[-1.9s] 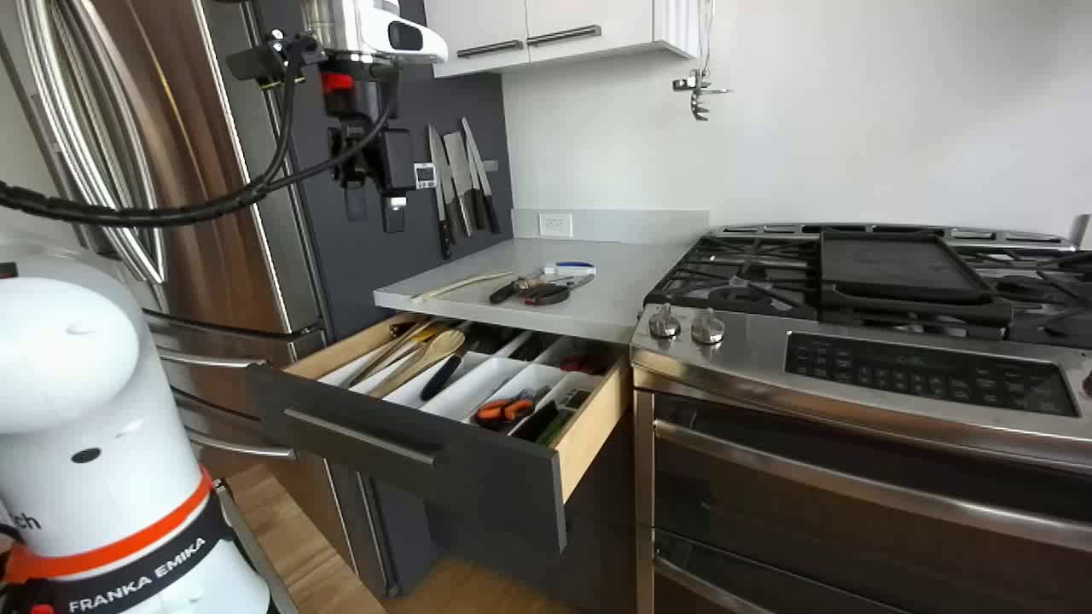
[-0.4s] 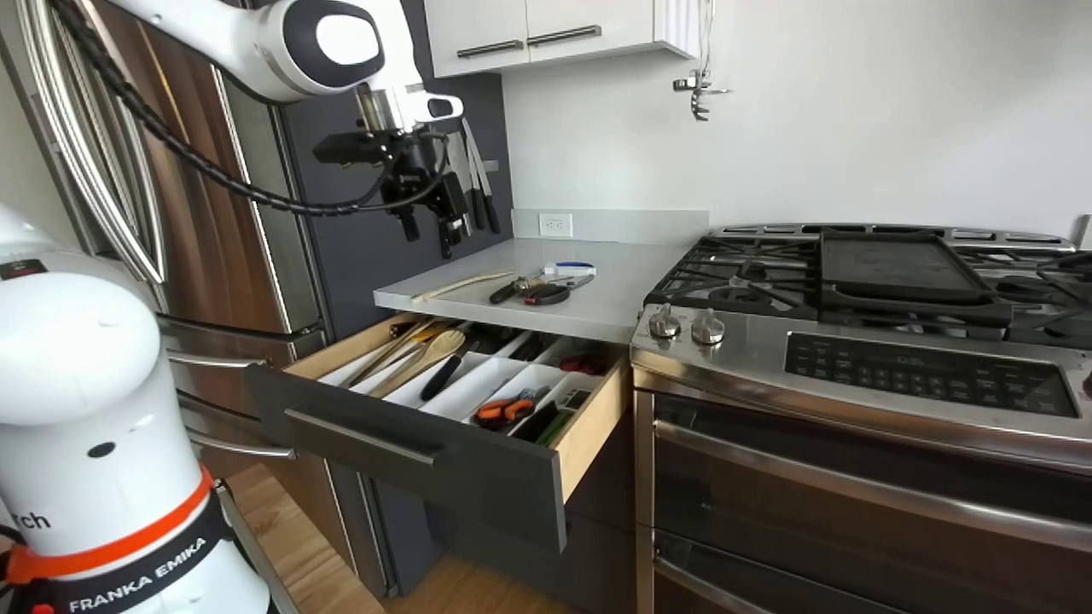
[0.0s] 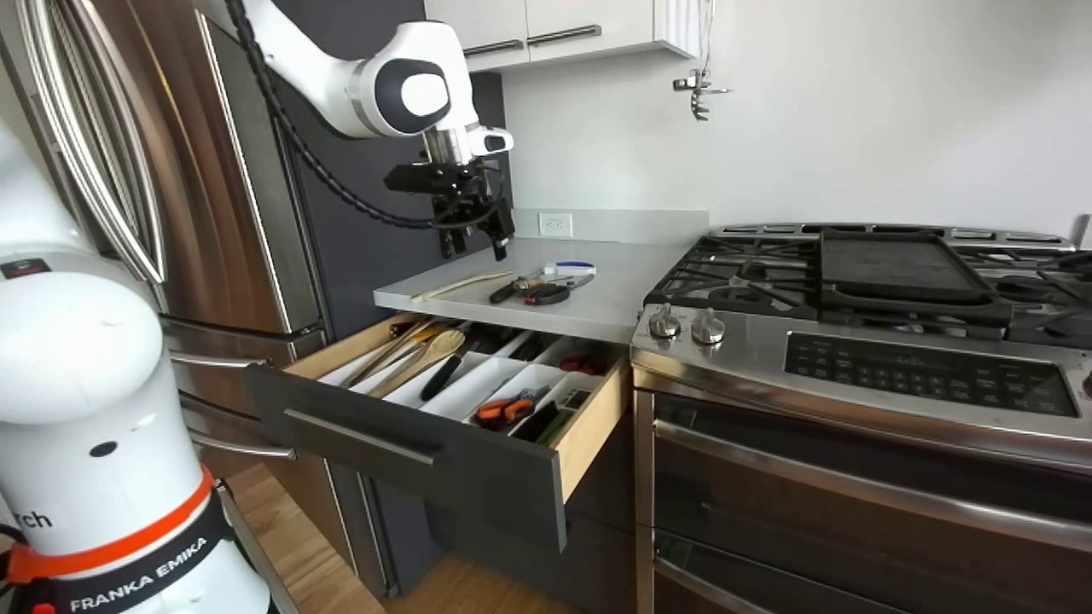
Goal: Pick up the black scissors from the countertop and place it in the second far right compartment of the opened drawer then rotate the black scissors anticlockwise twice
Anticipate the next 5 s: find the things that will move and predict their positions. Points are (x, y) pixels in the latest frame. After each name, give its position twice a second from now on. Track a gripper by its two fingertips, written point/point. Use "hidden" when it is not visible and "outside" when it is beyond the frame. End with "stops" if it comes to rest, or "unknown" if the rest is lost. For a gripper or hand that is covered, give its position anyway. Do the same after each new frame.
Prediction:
black scissors: (553, 290) (553, 290) (553, 290) (553, 290) (553, 290) (553, 290) (553, 290) (553, 290) (553, 288) (549, 265) (536, 249)
gripper: (501, 258)/(463, 253) (529, 267)/(492, 260) (528, 266)/(490, 258) (542, 268)/(509, 261) (547, 279)/(525, 275) (553, 288)/(528, 281) (557, 293)/(535, 287) (557, 296)/(538, 291) (557, 294)/(540, 289) (550, 270)/(533, 263) (538, 255)/(522, 244)

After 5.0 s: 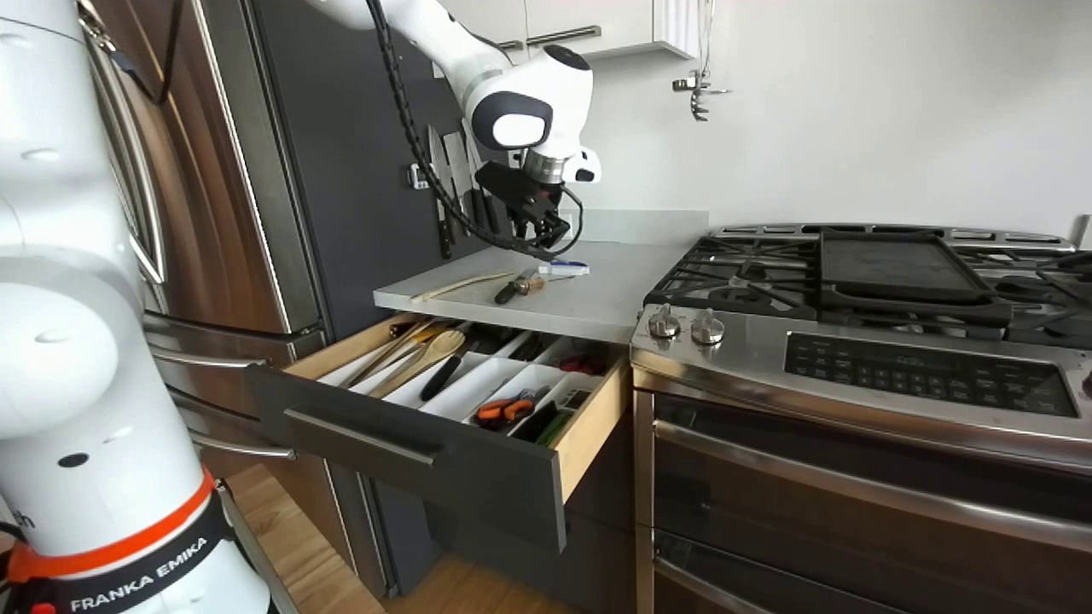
black scissors: (536, 249) (500, 263) (482, 274) (480, 292) (487, 351) (494, 383) (503, 391) (512, 392) stops
gripper: (538, 255)/(522, 244) (501, 272)/(484, 255) (480, 289)/(463, 269) (482, 305)/(464, 286) (496, 366)/(478, 348) (488, 394)/(468, 377) (494, 396)/(474, 382) (509, 398)/(489, 385) (517, 388)/(497, 376) (522, 389)/(484, 364) (520, 363)/(482, 339)

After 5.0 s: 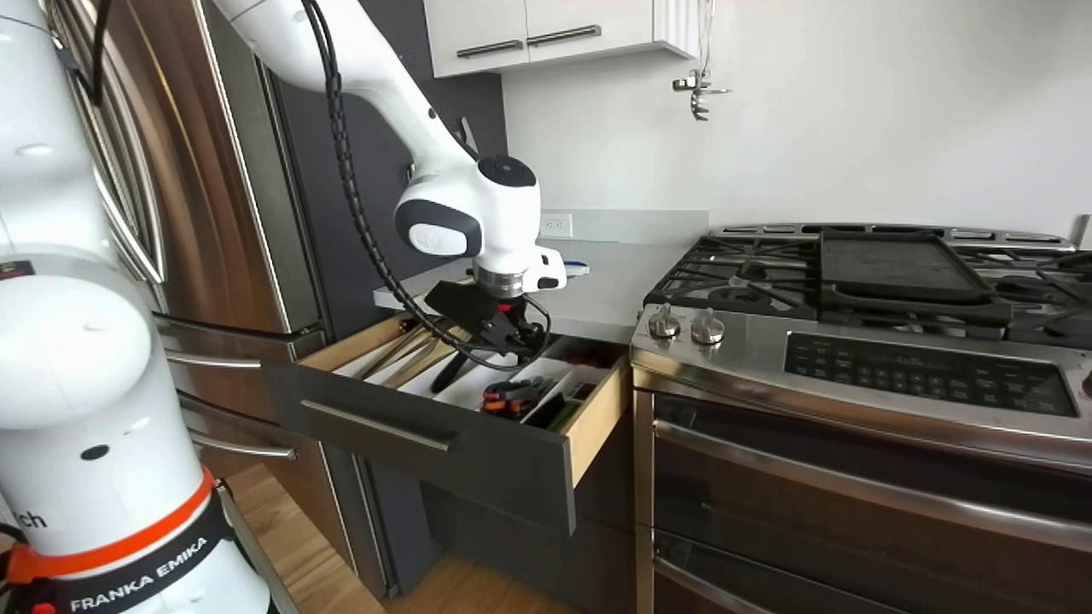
gripper: (520, 363)/(482, 339) (506, 341)/(473, 313) (502, 332)/(471, 302) (501, 332)/(470, 302) (501, 332)/(470, 302) (515, 320)/(488, 292) (503, 323)/(491, 295) (536, 319)/(536, 288) (522, 314)/(528, 284) (500, 308)/(519, 278) (491, 304)/(530, 280)

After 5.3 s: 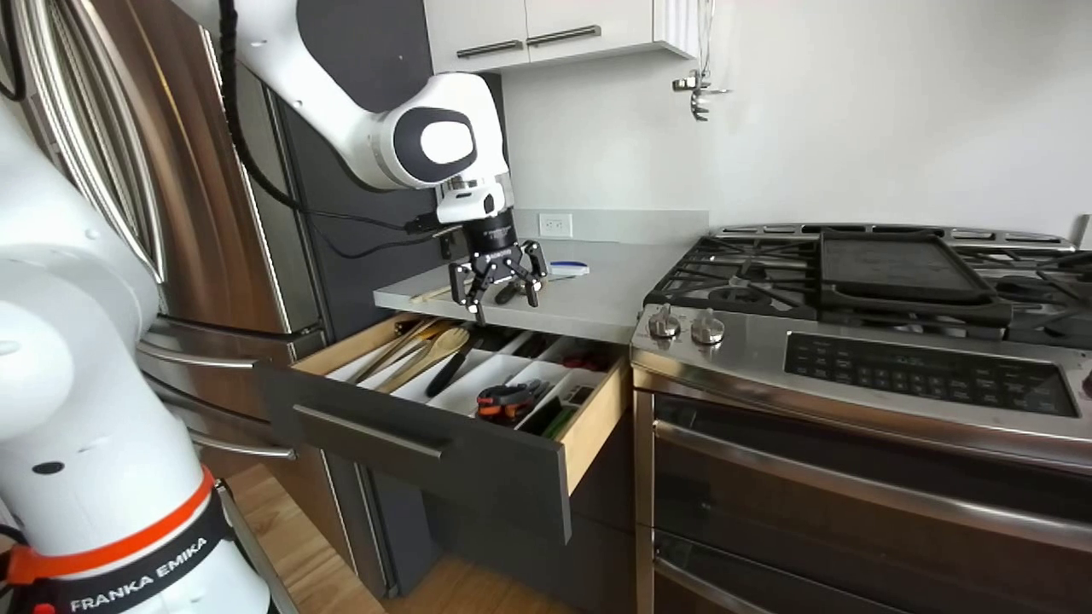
black scissors: (512, 394) (512, 394) (512, 394) (512, 394) (513, 394) (513, 394) (515, 393) (516, 385) (514, 364) (505, 345) (486, 350)
gripper: (485, 324)/(532, 306) (482, 342)/(533, 330) (479, 356)/(532, 345) (463, 375)/(516, 369) (471, 392)/(513, 388) (480, 401)/(522, 397) (490, 404)/(517, 402) (498, 398)/(523, 396) (496, 372)/(522, 371) (491, 348)/(516, 346) (472, 357)/(494, 354)

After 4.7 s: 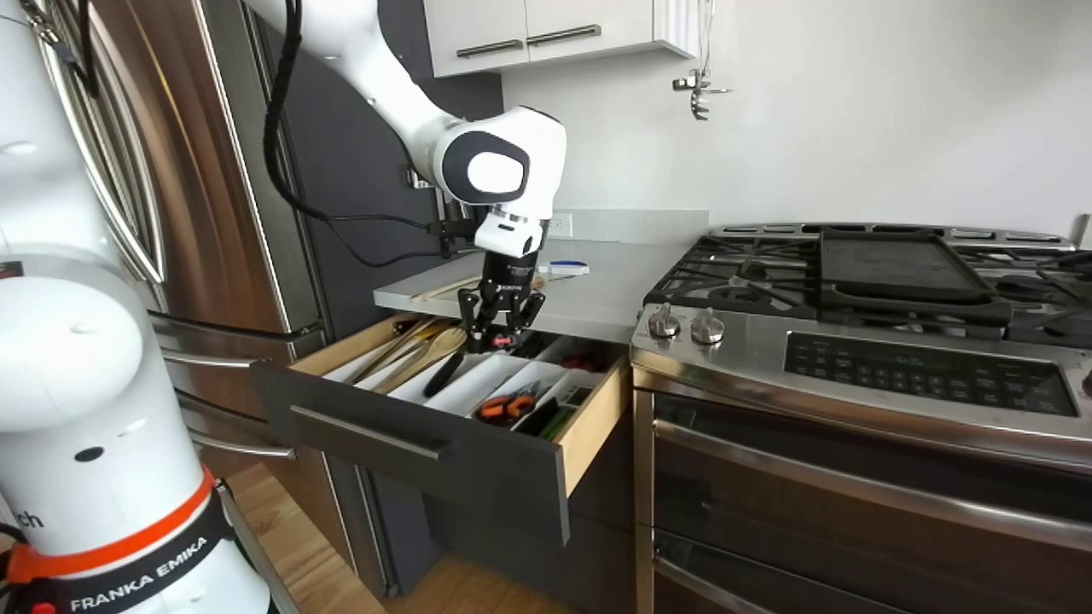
black scissors: (497, 343) (477, 357) (473, 404) (473, 404) (473, 404) (473, 405) (476, 407) (480, 408) (479, 396) (477, 375) (490, 382)
gripper: (481, 352)/(505, 350) (473, 357)/(493, 353) (475, 355)/(495, 351) (480, 362)/(502, 358) (468, 377)/(501, 369) (494, 393)/(512, 382) (494, 406)/(510, 395) (501, 402)/(505, 400) (500, 394)/(503, 392) (495, 341)/(497, 340) (491, 332)/(492, 332)

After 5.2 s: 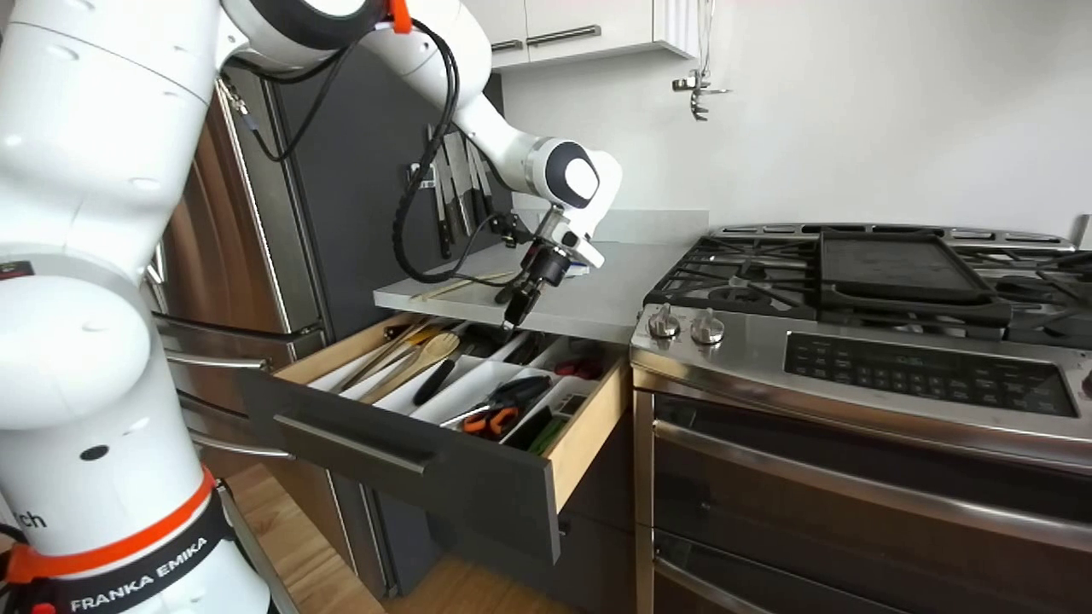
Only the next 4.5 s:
gripper: (503, 346)/(503, 346) (511, 358)/(512, 356) (519, 360)/(520, 348) (513, 362)/(509, 348) (526, 384)/(518, 376) (540, 387)/(539, 387) (536, 388)/(536, 388) (526, 380)/(525, 380) (502, 358)/(502, 358) (473, 341)/(467, 339)

